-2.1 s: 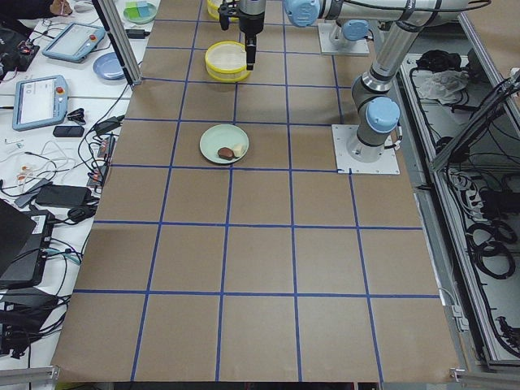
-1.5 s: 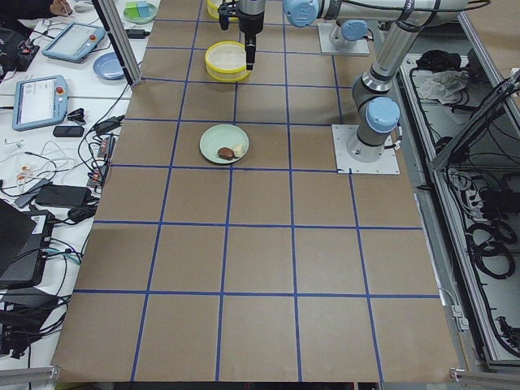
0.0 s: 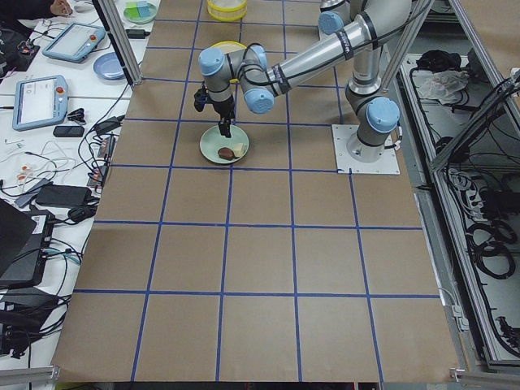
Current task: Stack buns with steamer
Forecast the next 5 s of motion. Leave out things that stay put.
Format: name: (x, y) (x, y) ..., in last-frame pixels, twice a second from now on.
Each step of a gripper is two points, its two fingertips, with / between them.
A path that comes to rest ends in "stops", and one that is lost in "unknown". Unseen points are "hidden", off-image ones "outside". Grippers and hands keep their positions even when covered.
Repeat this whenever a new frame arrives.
robot's left gripper: (229, 138)/(232, 120) (233, 151)/(237, 135) (239, 155)/(242, 141) (237, 148)/(237, 146) (234, 124)/(235, 122) (229, 84)/(229, 83) (228, 61)/(228, 60) (232, 59)/(231, 58) (234, 63)/(233, 59) (234, 66)/(228, 49) (221, 64)/(216, 45)
robot's right gripper: outside outside outside outside outside outside outside outside outside outside (227, 0)/outside

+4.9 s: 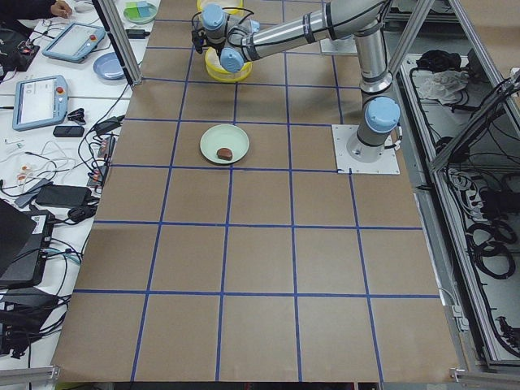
brown bun: (224, 154) (224, 154) (224, 154) (224, 154) (224, 154) (225, 153) (225, 150) (224, 134) (223, 117) hidden hidden
yellow steamer tier: (219, 7) hidden hidden hidden (225, 46) (226, 46) (227, 47) stops
robot's left gripper: (223, 62)/(218, 42) (217, 85)/(217, 66) (220, 115)/(226, 97) (222, 141)/(230, 124) (220, 153)/(229, 137) (223, 159)/(232, 143) (231, 155)/(234, 149) (229, 140)/(230, 137) (225, 103)/(225, 101) (225, 64)/(224, 62) (232, 51)/(231, 48)
robot's right gripper: outside (227, 15)/(228, 14) (229, 30)/(230, 29) (229, 35)/(230, 34) (229, 34)/(229, 33) (230, 34)/(230, 33) (232, 35)/(232, 34) (232, 36)/(232, 35) (230, 36)/(233, 29) (229, 7)/outside outside

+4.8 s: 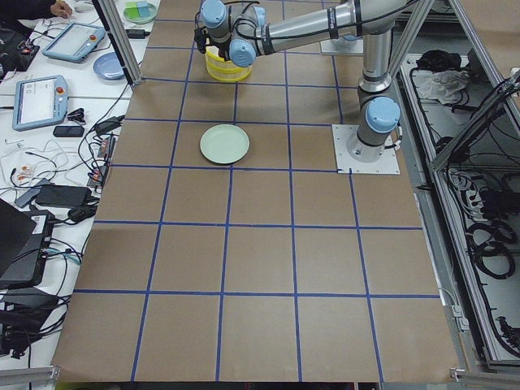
robot's left gripper: (228, 55)/(227, 53) (234, 48)/(233, 45) (232, 50)/(231, 47) (232, 55)/(229, 44) (229, 55)/(224, 35) (226, 65)/(224, 46) (233, 76)/(234, 60) (247, 65)/(248, 50) stops

